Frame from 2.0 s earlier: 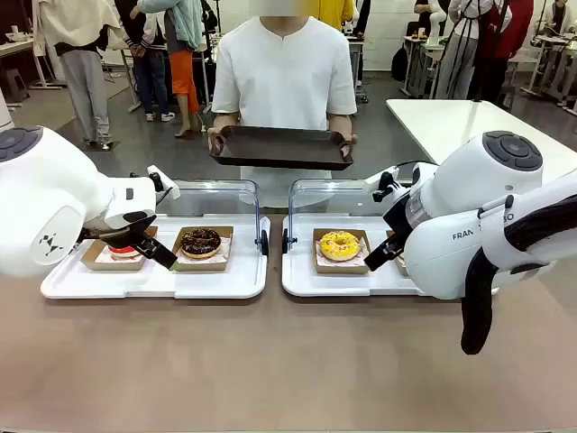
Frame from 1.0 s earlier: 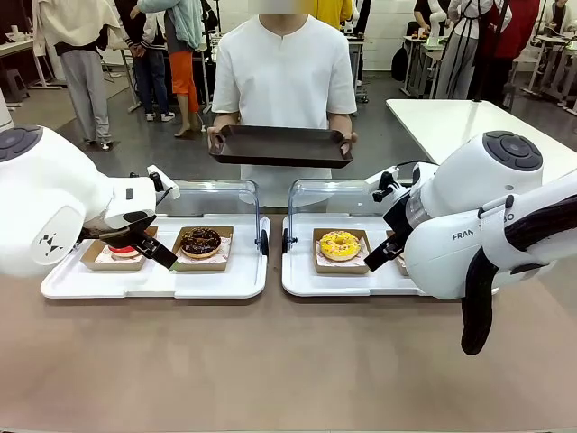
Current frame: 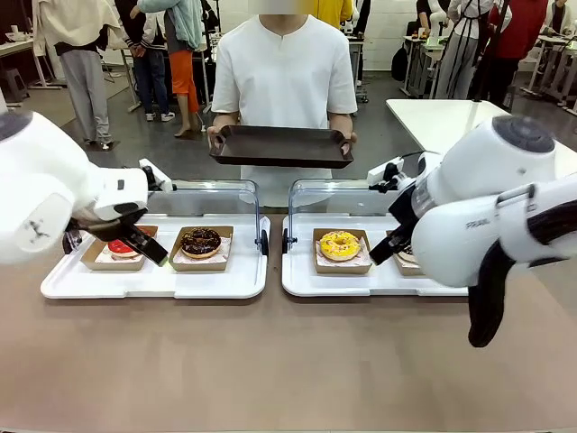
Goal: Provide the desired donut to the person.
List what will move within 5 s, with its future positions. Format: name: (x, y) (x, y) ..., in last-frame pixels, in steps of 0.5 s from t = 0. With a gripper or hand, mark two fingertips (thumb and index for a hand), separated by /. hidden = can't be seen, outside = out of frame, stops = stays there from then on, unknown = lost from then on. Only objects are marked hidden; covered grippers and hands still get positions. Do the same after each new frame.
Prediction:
black serving tray: (281, 146) (282, 147) (282, 147) (282, 148) (282, 149) (280, 148) (279, 145) (277, 143) (274, 140) stops
hand on the left: (216, 133)/(217, 148) (216, 133)/(217, 148) (216, 134)/(217, 149) (216, 135)/(217, 149) (216, 135)/(217, 150) (215, 133)/(216, 148) (215, 130)/(215, 145) (215, 127)/(213, 143) (217, 124)/(212, 141) stops
hand on the right: (348, 137)/(344, 152) (348, 138)/(345, 153) (349, 138)/(346, 154) (349, 139)/(346, 154) (350, 140)/(347, 156) (349, 138)/(347, 154) (348, 134)/(346, 150) (345, 131)/(343, 147) (342, 128)/(340, 144) (348, 121)/(352, 131) (374, 100)/(389, 95)
robot's left gripper: (164, 263)/(135, 243) (112, 212)/(78, 186) (94, 170)/(56, 144) (104, 172)/(72, 150) (98, 144)/(100, 135) (45, 129)/(59, 126) (23, 124)/(33, 119) (7, 131)/(13, 126) outside/(3, 135) outside/(1, 144) outside/(1, 144)
robot's right gripper: (405, 240)/(374, 261) (453, 197)/(417, 220) (464, 155)/(425, 179) (462, 158)/(425, 182) (479, 153)/(480, 157) (522, 138)/(558, 144) (555, 142)/outside outside outside outside outside

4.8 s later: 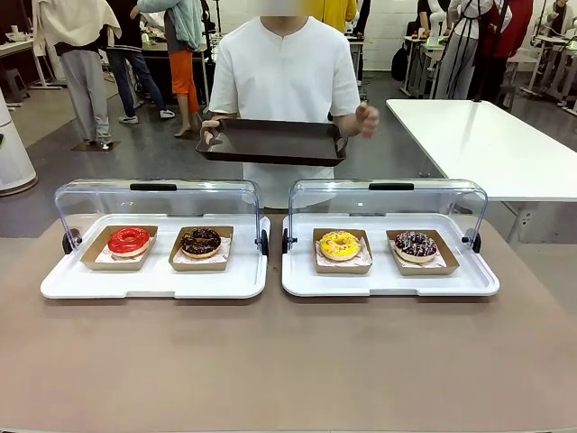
black serving tray: (271, 142) (268, 138) (262, 134) (258, 130) (260, 130) (263, 135) (269, 134) stops
hand on the left: (217, 124)/(210, 141) (215, 122)/(206, 139) (209, 119)/(200, 136) (204, 117)/(195, 134) (203, 119)/(195, 136) (207, 121)/(199, 138) (212, 119)/(204, 136) (212, 119)/(204, 135) (214, 120)/(206, 137) stops
hand on the right: (360, 115)/(372, 113) (397, 79)/(414, 69) (407, 109)/(421, 121) (415, 134)/(426, 163) (414, 136)/(426, 168) (418, 137)/(429, 167) (425, 139)/(431, 165) (426, 140)/(428, 168) (425, 142)/(428, 170) stops
robot's right gripper: outside outside outside outside outside outside (537, 178)/(555, 193) (481, 214)/(501, 243) (470, 237)/(490, 270) (470, 236)/(489, 269) (463, 243)/(482, 275)

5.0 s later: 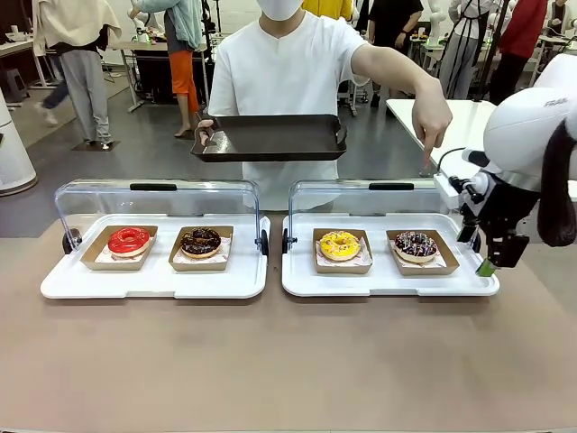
chocolate donut with white drizzle in a paper box: (421, 251) (421, 251) (421, 251) (421, 251) (421, 251) (421, 251) (423, 252) (424, 254) (426, 254) (428, 266) (444, 248)
hand on the right: (421, 142)/(426, 170) (420, 143)/(426, 172) (422, 144)/(425, 174) (423, 144)/(426, 175) (423, 144)/(427, 174) (422, 144)/(426, 174) (421, 144)/(426, 173) (421, 143)/(425, 173) (420, 143)/(425, 170) (391, 110)/(405, 116) (342, 125)/(347, 148)
robot's right gripper: (463, 243)/(482, 275) (446, 257)/(463, 285) (444, 257)/(460, 285) (444, 260)/(459, 288) (441, 261)/(454, 288) (439, 260)/(451, 286) (440, 266)/(448, 285) (443, 275)/(445, 279) (443, 276)/(443, 276) (447, 278)/(447, 279) (471, 264)/(471, 265)

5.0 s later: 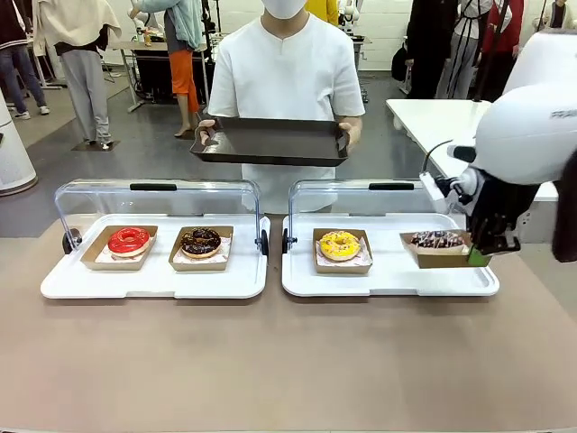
chocolate donut with white drizzle in a paper box: (444, 248) (451, 203) (452, 183) (450, 181) (450, 181) (450, 181) (450, 181) (446, 159) (412, 128) (377, 119) (355, 122)
black serving tray: (269, 142) (273, 137) (274, 135) (274, 138) (275, 151) (277, 162) (279, 165) (279, 166) stops
hand on the left: (214, 123)/(205, 141) (216, 122)/(207, 138) (215, 123)/(204, 138) (211, 127)/(198, 141) (204, 136)/(194, 152) (200, 145)/(192, 162) (200, 146)/(193, 164) (199, 146)/(193, 164) (200, 147)/(194, 164) stops
hand on the right: (342, 125)/(347, 148) (340, 123)/(346, 141) (341, 122)/(348, 139) (345, 123)/(352, 140) (351, 133)/(359, 154) (355, 143)/(365, 166) (356, 146)/(367, 169) (356, 146)/(367, 169) (357, 146)/(369, 168) (361, 145)/(371, 168) (367, 145)/(374, 169)
robot's right gripper: (471, 264)/(471, 265) (493, 218)/(493, 219) (477, 192)/(478, 192) (483, 191)/(483, 192) (483, 192)/(483, 193) (483, 192)/(483, 193) (483, 192)/(483, 193) (482, 182)/(482, 182) (448, 127)/(448, 128) (375, 128)/(376, 129) (359, 132)/(359, 132)

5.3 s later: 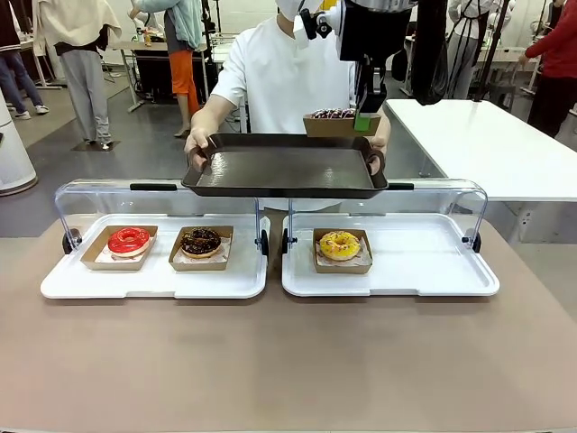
chocolate donut with white drizzle in a paper box: (342, 124) (341, 122) (340, 135) (340, 143) (340, 148) (341, 151) (340, 153) (339, 157) (337, 156) stops
hand on the right: (371, 144)/(375, 170) (371, 143)/(376, 168) (369, 144)/(372, 169) (368, 141)/(372, 168) (368, 142)/(372, 169) (369, 145)/(371, 170) (369, 145)/(372, 169) (367, 146)/(369, 168) (362, 145)/(367, 167) stops
robot's right gripper: (360, 129)/(360, 129) (359, 127)/(359, 128) (355, 141)/(355, 141) (356, 148)/(356, 149) (355, 153)/(355, 153) (357, 157)/(357, 158) (358, 148)/(360, 162) (358, 153)/(360, 164) (359, 146)/(362, 162) (368, 136)/(376, 153) (383, 151)/(393, 172)

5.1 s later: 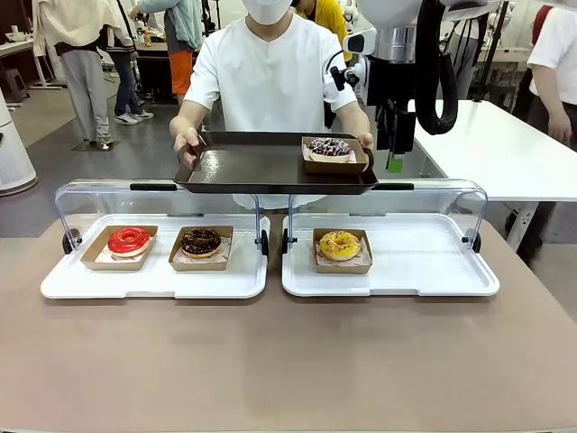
chocolate donut with white drizzle in a paper box: (334, 154) (334, 154) (336, 143) (334, 144) (333, 144) (328, 148) (331, 147) (330, 146) (328, 144) stops
black serving tray: (276, 162) (278, 162) (283, 151) (286, 150) (288, 150) (285, 152) (288, 152) (288, 152) (284, 150) (281, 148) (279, 147)
hand on the left: (197, 144)/(190, 161) (199, 143)/(194, 161) (208, 134)/(201, 151) (218, 135)/(211, 151) (227, 136)/(221, 151) (228, 137)/(221, 152) (232, 134)/(224, 152) (231, 133)/(224, 151) (229, 131)/(220, 149) (227, 130)/(217, 148) (225, 129)/(215, 147)
hand on the right: (362, 143)/(365, 162) (362, 143)/(366, 162) (362, 132)/(368, 150) (358, 134)/(362, 151) (355, 137)/(356, 152) (352, 140)/(352, 156) (353, 138)/(354, 154) (353, 138)/(353, 154) (356, 118)/(362, 127) (358, 98)/(371, 99) (360, 87)/(376, 83)
robot's right gripper: (383, 150)/(393, 171) (382, 146)/(392, 167) (382, 147)/(392, 167) (382, 147)/(392, 167) (396, 127)/(403, 146) (483, 122)/(492, 141) (530, 144)/(545, 163) (540, 145)/(556, 160) stops

